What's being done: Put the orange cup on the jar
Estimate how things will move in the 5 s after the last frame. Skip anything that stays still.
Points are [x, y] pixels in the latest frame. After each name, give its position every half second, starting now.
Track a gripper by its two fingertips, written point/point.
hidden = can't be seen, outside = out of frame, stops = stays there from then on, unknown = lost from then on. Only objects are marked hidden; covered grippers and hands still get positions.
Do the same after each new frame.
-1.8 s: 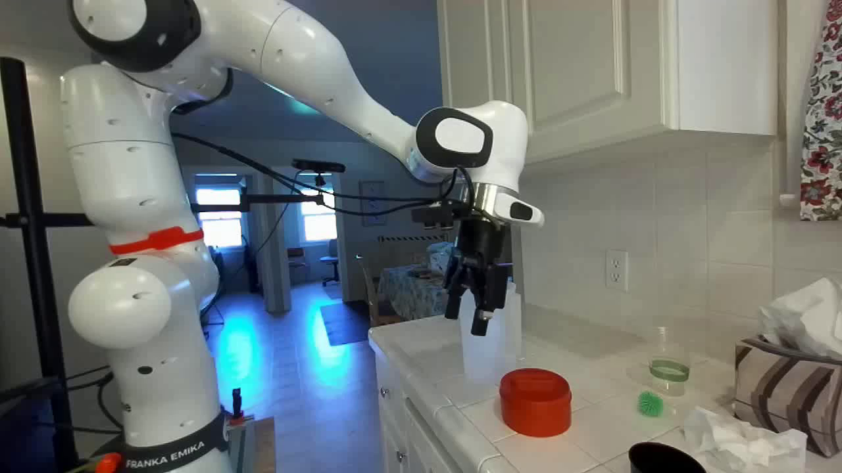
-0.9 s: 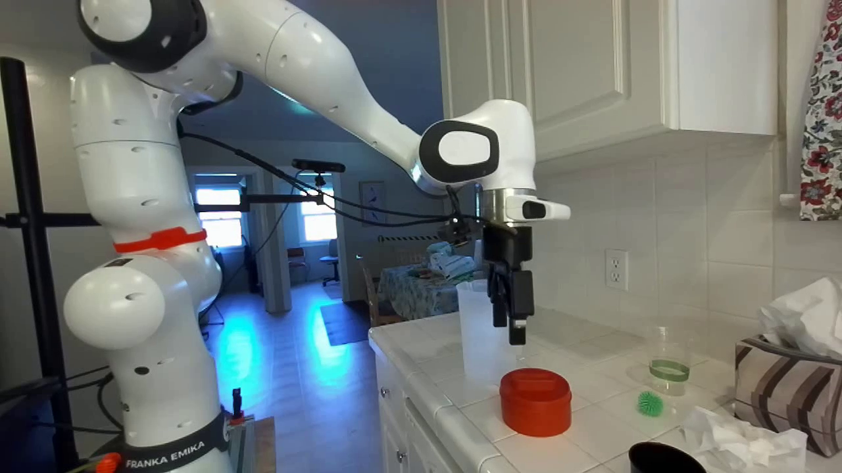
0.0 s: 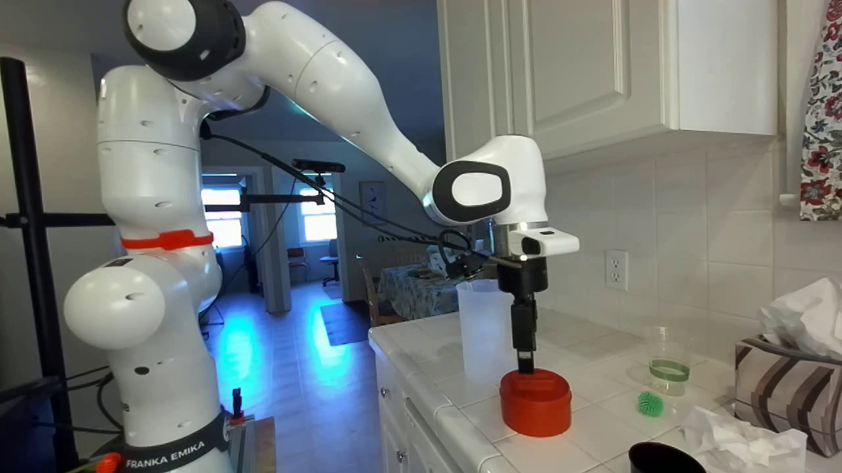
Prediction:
orange cup-shaped lid: [535, 402] [535, 402] [535, 402] [535, 402] [535, 402] [536, 400] [541, 393] [545, 385] [542, 353] [535, 312] [531, 279]
gripper: [528, 373]/[530, 352] [526, 374]/[531, 350] [530, 378]/[534, 354] [532, 383]/[533, 358] [535, 387]/[534, 362] [535, 392]/[535, 374] [538, 391]/[537, 382] [554, 381]/[554, 372] [541, 339]/[540, 331] [537, 288]/[534, 283] [532, 262]/[528, 259]

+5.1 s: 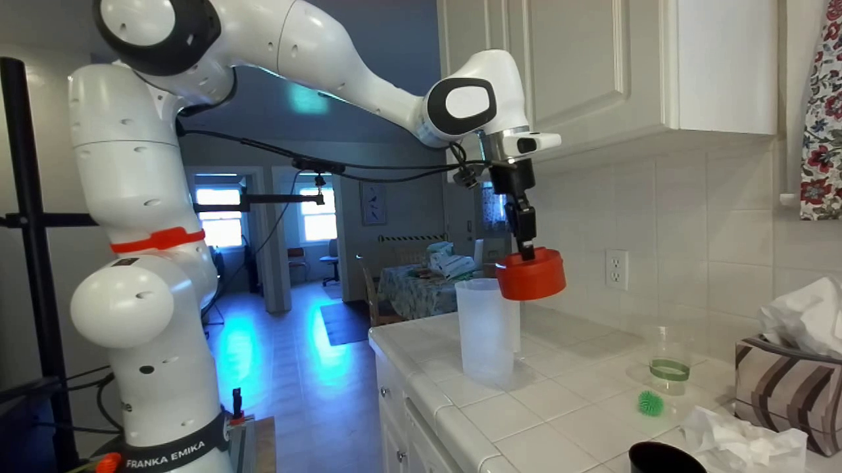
orange cup-shaped lid: [530, 275] [518, 266] [505, 259] [493, 262] [482, 265] [480, 272] [482, 272] stops
gripper: [531, 260]/[527, 256] [522, 246]/[518, 243] [506, 245]/[502, 243] [496, 246]/[492, 244] [483, 252]/[480, 250] [483, 258]/[479, 255] [484, 258]/[480, 255] [484, 257]/[481, 254] [488, 260]/[485, 257] [490, 261]/[482, 254] [487, 257]/[477, 250]

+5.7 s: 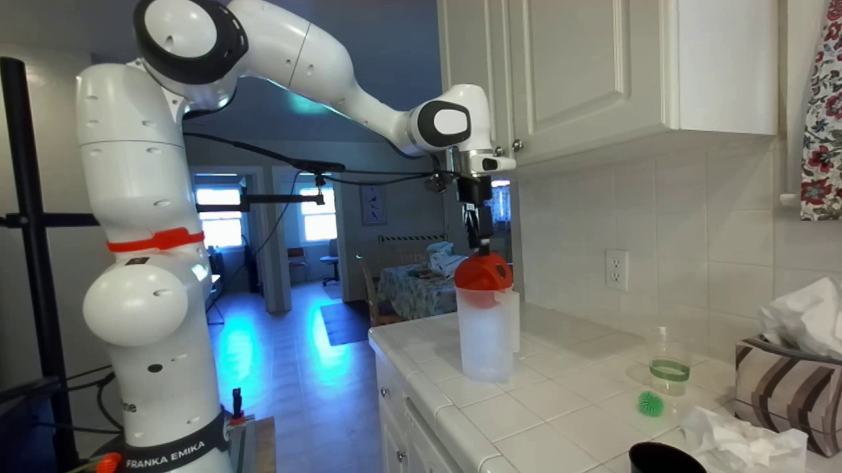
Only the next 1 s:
gripper: [486, 255]/[476, 248] [480, 240]/[469, 235] [477, 228]/[465, 224]

